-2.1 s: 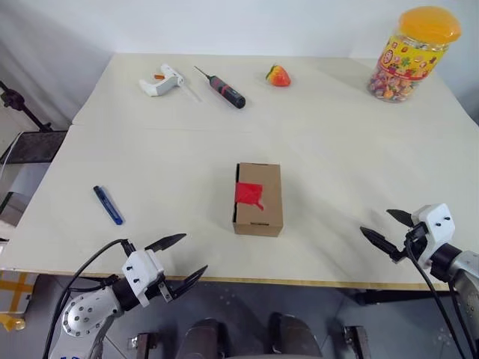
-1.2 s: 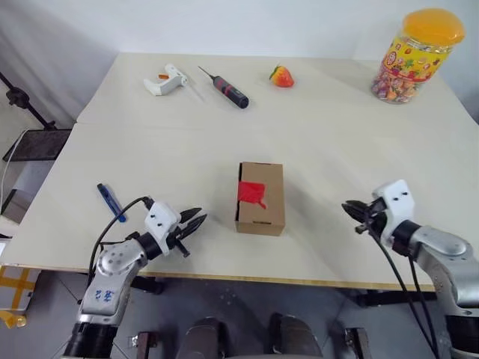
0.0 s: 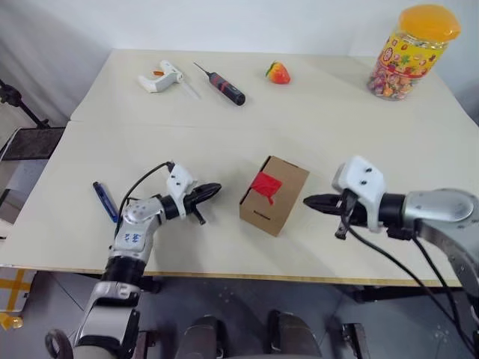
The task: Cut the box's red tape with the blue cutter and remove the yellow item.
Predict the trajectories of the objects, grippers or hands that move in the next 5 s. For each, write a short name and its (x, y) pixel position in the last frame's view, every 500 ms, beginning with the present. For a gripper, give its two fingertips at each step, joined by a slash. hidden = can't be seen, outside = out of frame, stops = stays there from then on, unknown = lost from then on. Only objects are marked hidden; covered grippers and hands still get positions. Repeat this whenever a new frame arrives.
cardboard box with red tape: (273, 195) (273, 195) (279, 191) (286, 206) (297, 213) (301, 215) (297, 214) (293, 213) stops
blue cutter: (109, 202) (104, 203) (104, 203) (111, 199) (111, 199) (109, 200) (105, 202) (101, 204) stops
left gripper: (220, 184)/(222, 186) (250, 225)/(251, 228) (248, 206)/(249, 209) (251, 185)/(252, 188) (263, 183)/(264, 185) (234, 196)/(242, 196) (152, 223)/(176, 218) (69, 251)/(109, 240) (40, 243)/(87, 234) (62, 204)/(109, 208) (74, 203)/(113, 211)
right gripper: (304, 199)/(303, 202) (300, 147)/(300, 150) (308, 168)/(308, 171) (321, 219)/(321, 222) (332, 231)/(331, 234) (337, 219)/(335, 224) (320, 189)/(314, 200) (303, 159)/(294, 175) (289, 147)/(280, 166) (288, 150)/(279, 169) (289, 152)/(280, 171)

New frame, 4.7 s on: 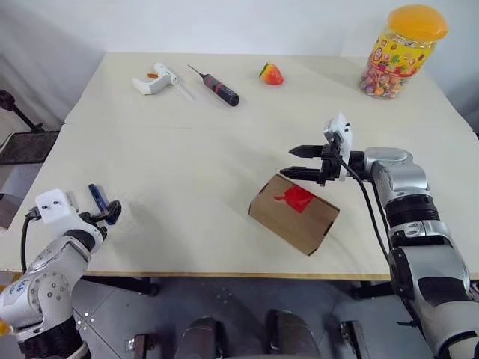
blue cutter: (100, 205) (100, 207) (98, 208) (96, 206) (135, 213) (175, 219) (185, 235) (190, 246) (195, 255) stops
left gripper: (70, 194)/(117, 202) (77, 209)/(111, 217) (86, 213)/(105, 217) (92, 217)/(100, 217) (127, 222)/(132, 225) (162, 227)/(165, 233) (171, 237)/(173, 243) (178, 245)/(178, 251) (183, 252)/(183, 259) stops
right gripper: (289, 152)/(280, 171) (290, 152)/(280, 171) (290, 152)/(280, 171) (290, 152)/(280, 171) (283, 152)/(275, 177) (275, 153)/(271, 183) (254, 187)/(252, 213) (233, 222)/(232, 237) (219, 250)/(219, 257) (209, 250)/(210, 258) (199, 251)/(202, 259)

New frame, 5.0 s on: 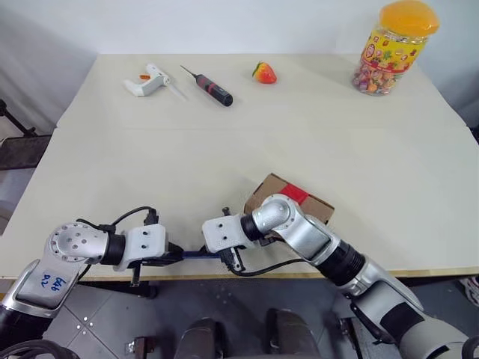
blue cutter: (195, 255) (210, 220) (225, 184) (232, 168) (234, 164) (234, 163) (236, 153) (255, 139) (298, 144) (316, 165) (321, 172)
left gripper: (184, 252)/(184, 259) (195, 220)/(197, 226) (207, 188)/(210, 193) (213, 173)/(217, 179) (215, 169)/(218, 177) (214, 168)/(217, 176) (169, 163)/(189, 181) (187, 176)/(213, 204) (250, 182)/(260, 198) (275, 194)/(276, 199) (279, 199)/(280, 203)
right gripper: (199, 251)/(202, 259) (215, 213)/(218, 220) (232, 176)/(235, 181) (230, 166)/(232, 171) (220, 168)/(223, 173) (222, 166)/(224, 171) (233, 153)/(235, 158) (258, 136)/(260, 142) (297, 143)/(299, 148) (311, 165)/(311, 171) (315, 171)/(314, 178)

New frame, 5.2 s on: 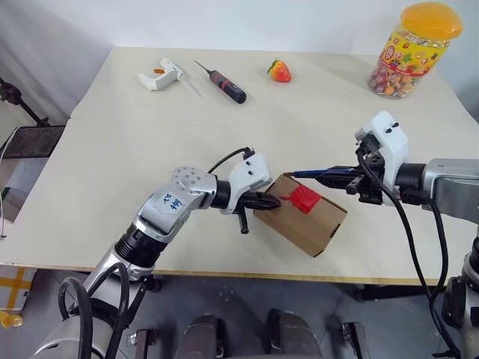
blue cutter: (323, 173) (326, 177) (330, 178) (329, 176) (328, 176) (329, 180) (333, 182) (335, 183) (336, 187) (338, 192) (339, 196)
left gripper: (280, 200)/(281, 204) (279, 199)/(280, 202) (281, 199)/(281, 202) (283, 197)/(283, 200) (283, 197)/(283, 200) (284, 197)/(284, 200) (284, 196)/(284, 199) (284, 195)/(284, 198) (284, 194)/(284, 197) stops
right gripper: (316, 172)/(315, 179) (320, 176)/(320, 182) (326, 179)/(324, 186) (323, 177)/(322, 184) (324, 177)/(322, 184) (326, 181)/(323, 188) (329, 183)/(326, 190) (330, 184)/(328, 191) (332, 187)/(330, 194) (335, 193)/(332, 200) (337, 199)/(331, 207)

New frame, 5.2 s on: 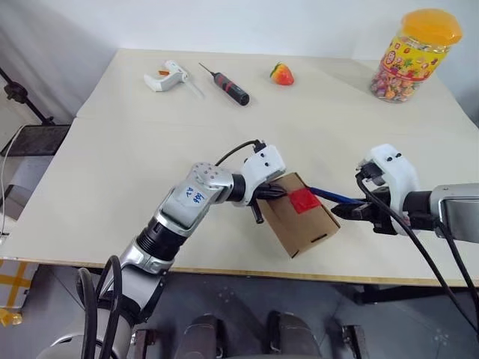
cardboard box with red tape: (296, 214) (298, 215) (297, 215) (297, 217) (296, 217) (296, 217) (296, 216) (296, 215) (279, 213) (267, 209) (265, 209)
blue cutter: (339, 198) (346, 203) (341, 203) (349, 214) (363, 234) (380, 199) (387, 217) (373, 235) stops
left gripper: (286, 191)/(287, 194) (287, 191)/(288, 194) (286, 192)/(286, 195) (287, 193)/(288, 196) (287, 191)/(288, 194) (288, 187)/(288, 190) (271, 196)/(271, 199) (254, 210)/(254, 213) (256, 194)/(256, 196) (242, 185)/(242, 188) (252, 184)/(252, 187)
right gripper: (338, 202)/(331, 210) (348, 209)/(340, 218) (343, 209)/(335, 217) (351, 218)/(344, 227) (368, 239)/(362, 248) (383, 204)/(378, 212) (399, 203)/(384, 210) (366, 192)/(349, 200) (308, 201)/(305, 206) (297, 193)/(296, 196) (290, 188)/(290, 190)

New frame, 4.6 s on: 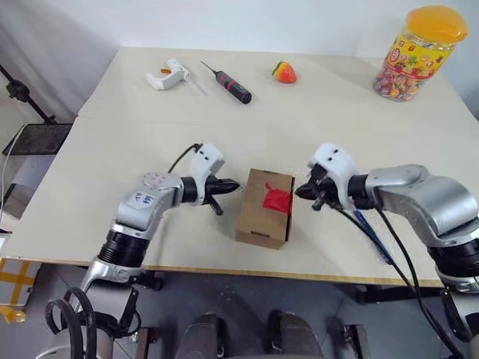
cardboard box with red tape: (265, 209) (265, 209) (266, 209) (271, 211) (270, 211) (267, 211) (268, 210) (275, 208) (282, 205) stops
blue cutter: (372, 234) (372, 234) (372, 234) (372, 234) (368, 233) (363, 231) (362, 230) (366, 232) (370, 233) (366, 232) (365, 230)
left gripper: (239, 184)/(239, 186) (255, 184)/(255, 187) (265, 187)/(265, 190) (263, 189)/(263, 192) (261, 189)/(261, 192) (260, 188)/(260, 191) (261, 188)/(261, 191) (263, 187)/(263, 189) (266, 186)/(266, 188) (262, 186)/(262, 189) (260, 188)/(260, 191)
right gripper: (296, 190)/(295, 193) (289, 187)/(289, 190) (289, 189)/(289, 191) (301, 205)/(301, 207) (297, 206)/(296, 209) (285, 202)/(285, 205) (285, 201)/(285, 204) (295, 194)/(295, 197) (305, 188)/(305, 191) (294, 191)/(294, 194) (288, 192)/(288, 195)

